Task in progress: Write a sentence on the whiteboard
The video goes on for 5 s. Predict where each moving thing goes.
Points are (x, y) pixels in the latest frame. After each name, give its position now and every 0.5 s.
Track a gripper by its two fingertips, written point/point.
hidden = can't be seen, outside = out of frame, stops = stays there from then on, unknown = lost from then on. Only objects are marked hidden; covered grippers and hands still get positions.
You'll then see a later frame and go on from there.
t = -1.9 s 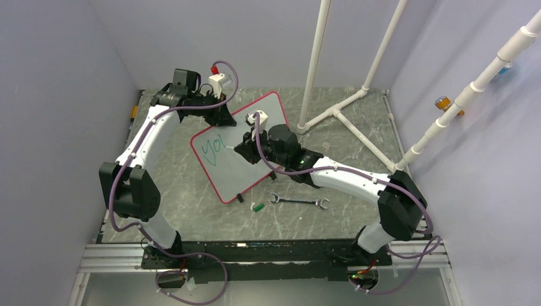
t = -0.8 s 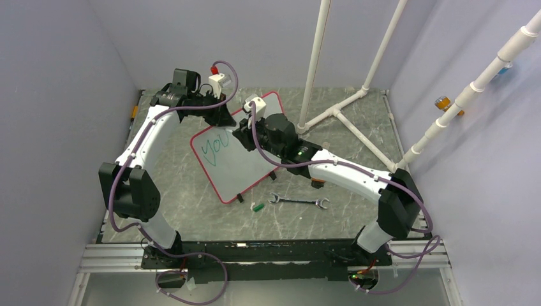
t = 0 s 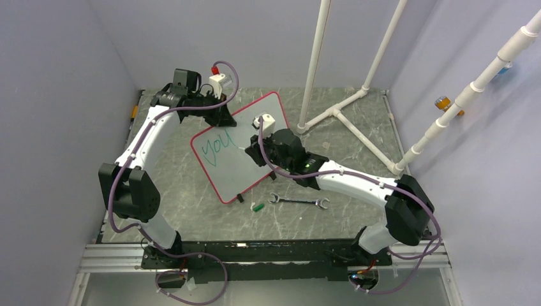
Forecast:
white marker with green tip: (248, 150) (269, 138) (268, 141) (260, 144) (250, 145) (248, 132) (246, 130) (246, 131) (246, 134) (247, 135) (252, 134)
robot's right gripper: (247, 149)/(249, 147) (269, 137)/(271, 135) (268, 141)/(270, 139) (259, 143)/(261, 141) (248, 144)/(250, 142) (246, 131)/(248, 129) (245, 128)/(247, 127) (245, 130)/(248, 128) (245, 132)/(247, 130) (245, 135)/(247, 133) (251, 133)/(253, 131)

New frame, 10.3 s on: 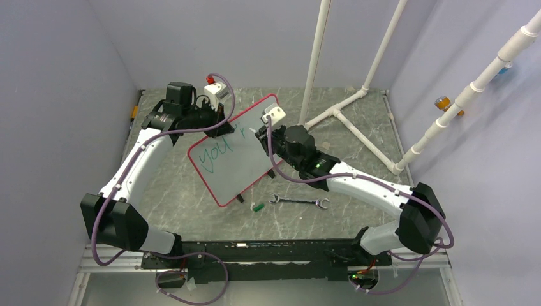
white marker with green tip: (258, 134) (258, 133) (257, 131) (257, 130) (255, 131) (256, 137) (260, 135) (276, 130) (280, 146) (269, 164) (246, 180)
robot's right gripper: (257, 133)/(259, 131) (256, 134)/(258, 132) (257, 129)/(259, 127) (256, 129)/(258, 127) (254, 130)/(256, 129) (255, 136)/(258, 135) (259, 134)/(262, 133) (275, 129)/(278, 127) (280, 145)/(282, 143) (269, 164)/(271, 162) (244, 179)/(246, 177)

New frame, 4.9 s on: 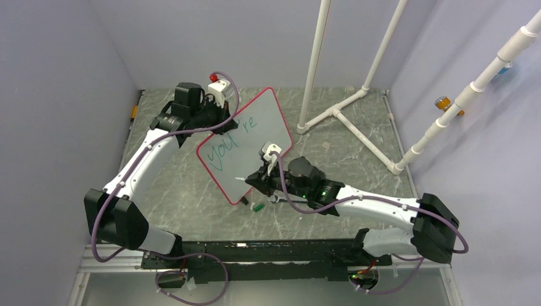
white marker with green tip: (247, 180) (240, 178) (237, 176) (234, 176) (234, 180) (235, 180) (233, 175) (234, 174) (238, 174) stops
robot's right gripper: (246, 179)/(248, 177) (239, 178)/(240, 176) (235, 174)/(236, 172) (233, 175)/(234, 173) (232, 179)/(234, 177) (234, 180)/(236, 178) (232, 172)/(234, 170) (233, 174)/(235, 172) (238, 174)/(239, 172) (238, 168)/(240, 166) (235, 168)/(237, 166)

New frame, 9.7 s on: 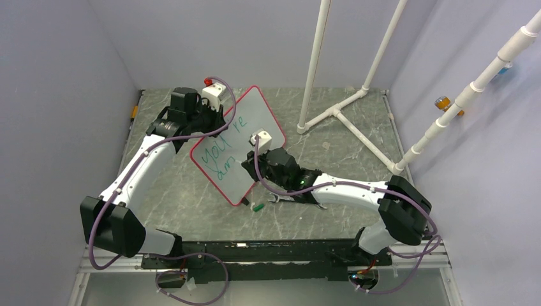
white marker with green tip: (243, 164) (249, 163) (253, 154) (248, 153) (246, 155) (245, 157) (247, 159) (247, 156) (246, 153) (248, 154) (249, 156)
robot's right gripper: (243, 163)/(245, 162) (247, 162)/(250, 160) (252, 153)/(255, 151) (246, 152)/(248, 151) (244, 154)/(246, 153) (244, 157)/(245, 156) (245, 158)/(247, 156) (246, 153)/(248, 152) (245, 152)/(247, 150) (247, 155)/(249, 153) (249, 155)/(251, 154)

